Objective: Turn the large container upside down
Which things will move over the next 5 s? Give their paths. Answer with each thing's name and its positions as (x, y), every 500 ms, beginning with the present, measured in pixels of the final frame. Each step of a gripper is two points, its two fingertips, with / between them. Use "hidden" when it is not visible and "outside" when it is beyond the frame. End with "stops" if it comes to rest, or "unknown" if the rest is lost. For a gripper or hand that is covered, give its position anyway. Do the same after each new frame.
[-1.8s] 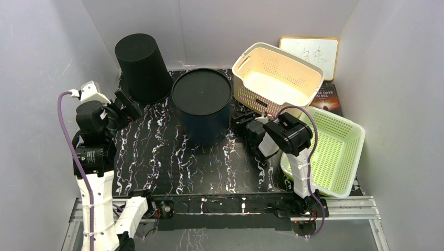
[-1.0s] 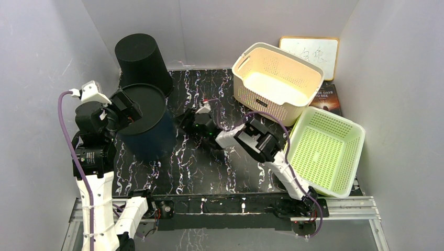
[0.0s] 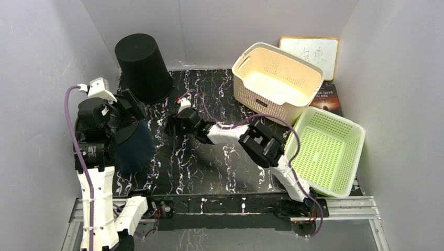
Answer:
large cream basket: (276, 83) (276, 83) (276, 83) (276, 83) (265, 88) (245, 97) (203, 103) (187, 107) (199, 100) (202, 97) (203, 98)
robot's left gripper: (120, 113)/(143, 104) (124, 109)/(147, 102) (123, 108)/(147, 102) (125, 111)/(148, 106) (125, 112)/(148, 106) (116, 105)/(142, 100) (114, 104)/(140, 99) (114, 104)/(140, 99) (115, 106)/(140, 100) stops
robot's right gripper: (165, 130)/(176, 127) (192, 87)/(213, 80) (216, 69)/(234, 65) (229, 78)/(244, 73) (229, 78)/(231, 77) (215, 64)/(216, 64) (190, 60)/(191, 60) (189, 64)/(189, 64) (221, 61)/(220, 62) (245, 77)/(244, 78) (245, 76)/(243, 78)

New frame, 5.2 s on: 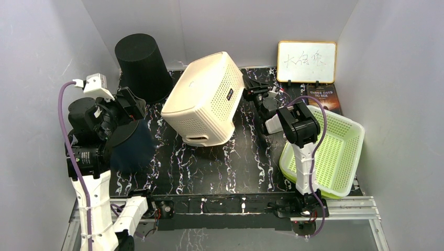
dark blue bucket: (123, 134) (123, 134) (123, 134) (123, 134) (119, 134) (115, 135) stops
large cream basket: (203, 99) (203, 109) (203, 115) (199, 115) (180, 116) stops
white perforated basket: (324, 150) (324, 150) (324, 150) (324, 150) (324, 150) (324, 150) (324, 150) (324, 150) (324, 150) (324, 149) (312, 136)
robot's left gripper: (119, 106)/(143, 100) (121, 108)/(145, 102) (122, 109)/(146, 103) (124, 108)/(147, 102) (125, 105)/(148, 100) (128, 107)/(151, 102) (138, 103)/(159, 98) (147, 104)/(165, 100) stops
robot's right gripper: (243, 77)/(241, 81) (238, 91)/(239, 96) (237, 96)/(240, 101) (232, 97)/(239, 100) (208, 105)/(216, 106) (224, 100)/(245, 101) (265, 112)/(287, 117) (289, 127)/(305, 134) (291, 132)/(302, 138) (295, 133)/(297, 134) (304, 111)/(307, 112)

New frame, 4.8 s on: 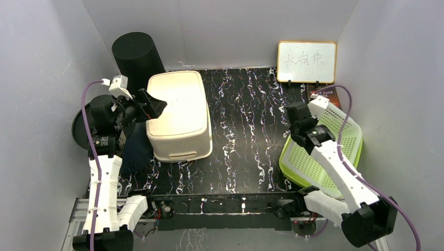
white perforated basket: (323, 147) (291, 113) (258, 92) (250, 90) (252, 93) (243, 93) (238, 102) stops
green plastic tub: (321, 154) (317, 152) (316, 151) (316, 151) (316, 151) (316, 151) (316, 151) (316, 151) (316, 151) (317, 151) (310, 138)
robot's right gripper: (300, 125)/(303, 126) (300, 90)/(303, 92) (265, 68)/(267, 69) (263, 77)/(264, 79) (278, 86)/(278, 88) (269, 91)/(270, 93) (263, 95)/(266, 99) (269, 85)/(276, 89) (282, 123)/(291, 127) (281, 142)/(287, 145) (282, 137)/(283, 138)

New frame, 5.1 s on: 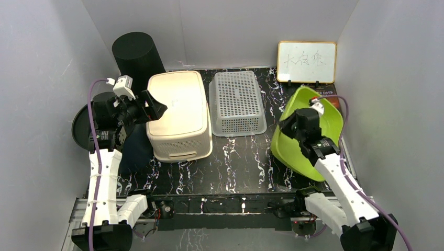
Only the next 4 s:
white perforated basket: (237, 103) (237, 103) (236, 102) (234, 99) (233, 95) stops
green plastic tub: (307, 134) (281, 104) (281, 113) (284, 116) (289, 120) (290, 129) (292, 143) stops
robot's right gripper: (280, 122)/(281, 124) (280, 95)/(280, 96) (283, 100)/(283, 101) (294, 116)/(293, 117) (299, 131)/(298, 137) (300, 138)/(303, 149) (301, 141)/(306, 152) (281, 102)/(300, 114) (232, 100)/(254, 97)

